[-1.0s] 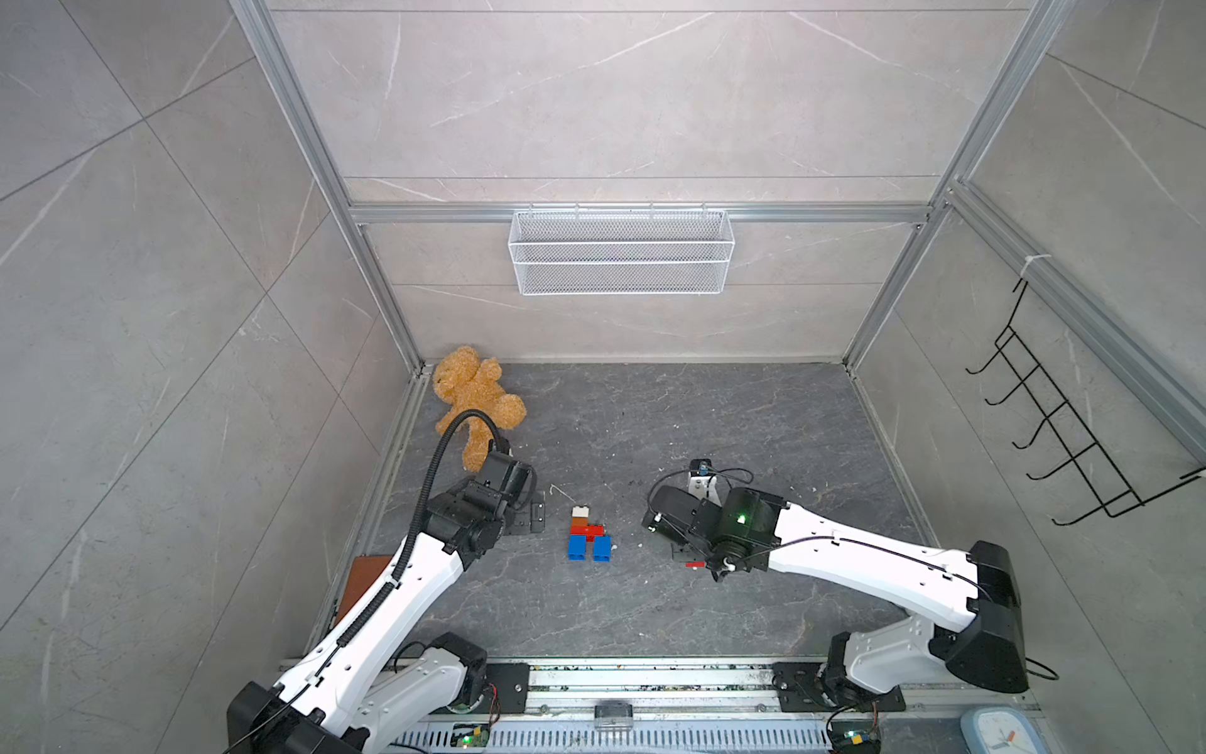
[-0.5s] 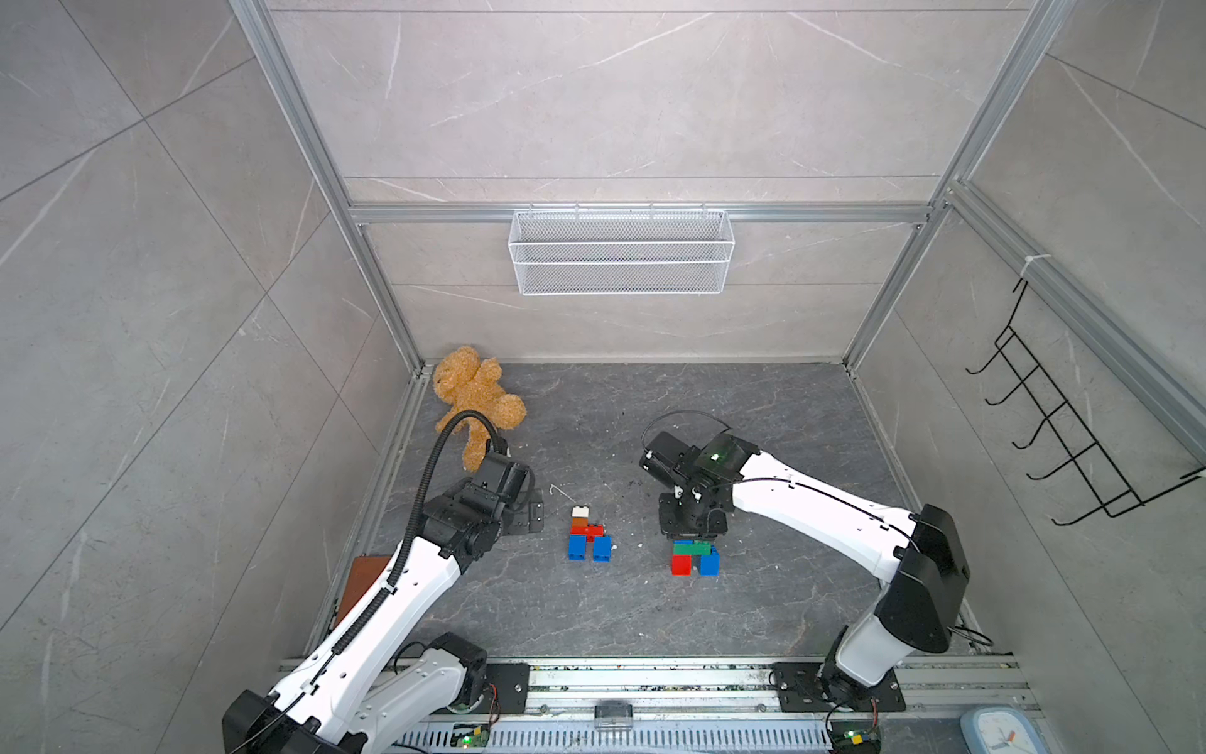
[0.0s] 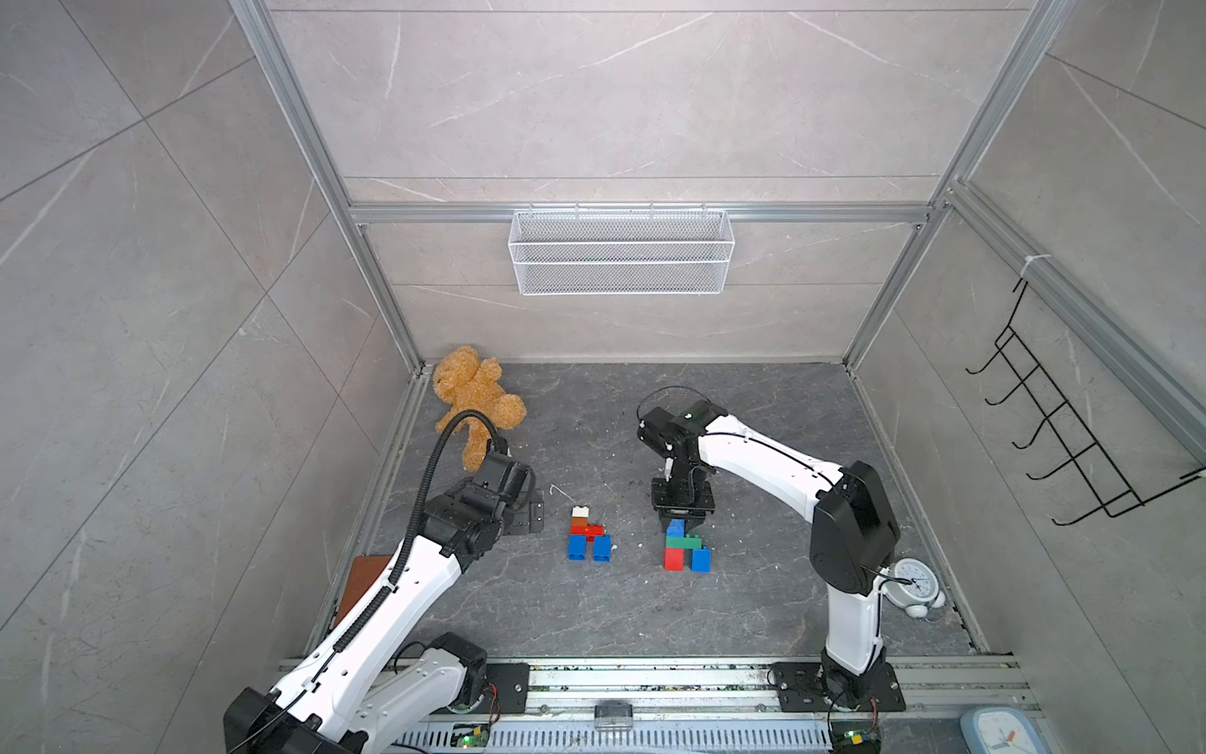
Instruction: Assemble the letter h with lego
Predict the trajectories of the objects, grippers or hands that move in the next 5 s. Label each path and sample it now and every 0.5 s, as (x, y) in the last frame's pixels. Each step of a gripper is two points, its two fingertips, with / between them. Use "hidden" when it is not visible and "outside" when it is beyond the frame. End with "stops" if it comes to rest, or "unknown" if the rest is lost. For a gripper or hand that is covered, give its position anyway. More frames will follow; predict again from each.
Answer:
robot's left gripper: (479, 506)/(533, 505) (480, 507)/(534, 506) (481, 507)/(534, 506) (482, 508)/(535, 507) (481, 508)/(535, 507) (463, 507)/(518, 500) (457, 504)/(511, 497) (435, 495)/(486, 482) (451, 482)/(499, 476) (443, 479)/(489, 470) (447, 475)/(494, 467)
robot's right gripper: (665, 530)/(682, 531) (661, 534)/(678, 534) (660, 533)/(676, 534) (660, 534)/(679, 535) (657, 514)/(682, 515) (704, 480)/(754, 479) (765, 481)/(820, 480) (772, 467)/(823, 473) (783, 455)/(831, 464) (774, 454)/(821, 461) (774, 454)/(821, 461)

